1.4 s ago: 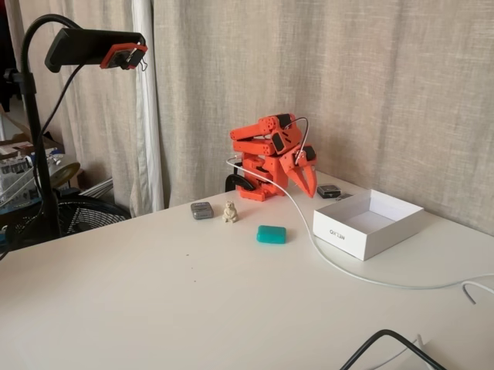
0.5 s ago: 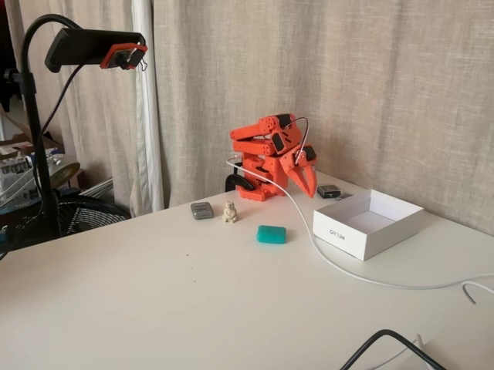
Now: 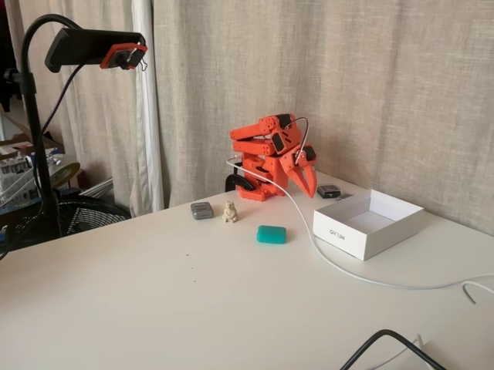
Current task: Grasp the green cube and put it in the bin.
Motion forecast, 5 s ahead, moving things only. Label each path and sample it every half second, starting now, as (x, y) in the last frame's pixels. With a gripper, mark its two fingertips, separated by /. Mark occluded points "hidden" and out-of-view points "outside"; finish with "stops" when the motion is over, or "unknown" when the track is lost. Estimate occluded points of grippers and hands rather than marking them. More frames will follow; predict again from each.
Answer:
green block: (272, 234) (272, 234) (272, 234) (272, 234) (272, 234) (272, 234) (272, 234) (272, 235) (275, 234) (294, 224) (312, 214)
gripper: (312, 197)/(312, 197) (312, 197)/(312, 197) (312, 197)/(312, 197) (330, 167)/(350, 150) (314, 159)/(333, 157) (286, 206)/(296, 224) (268, 221)/(271, 244) (268, 230)/(272, 253) (269, 233)/(272, 247) (269, 236)/(272, 247) (291, 233)/(296, 238)

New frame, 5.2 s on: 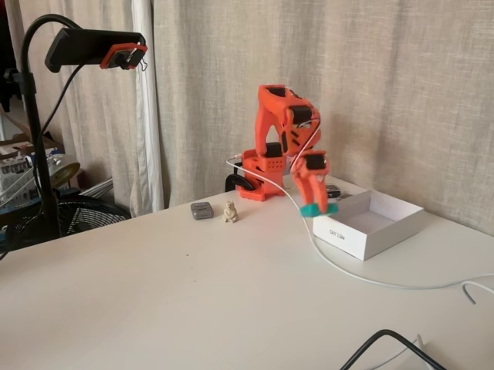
green block: (320, 210) (340, 222) (360, 235) (364, 237) stops
gripper: (314, 218)/(321, 217) (351, 188)/(363, 179) (346, 190)/(367, 176) (345, 169)/(360, 148) (328, 176)/(343, 159) (320, 196)/(332, 188) (318, 195)/(318, 195) stops

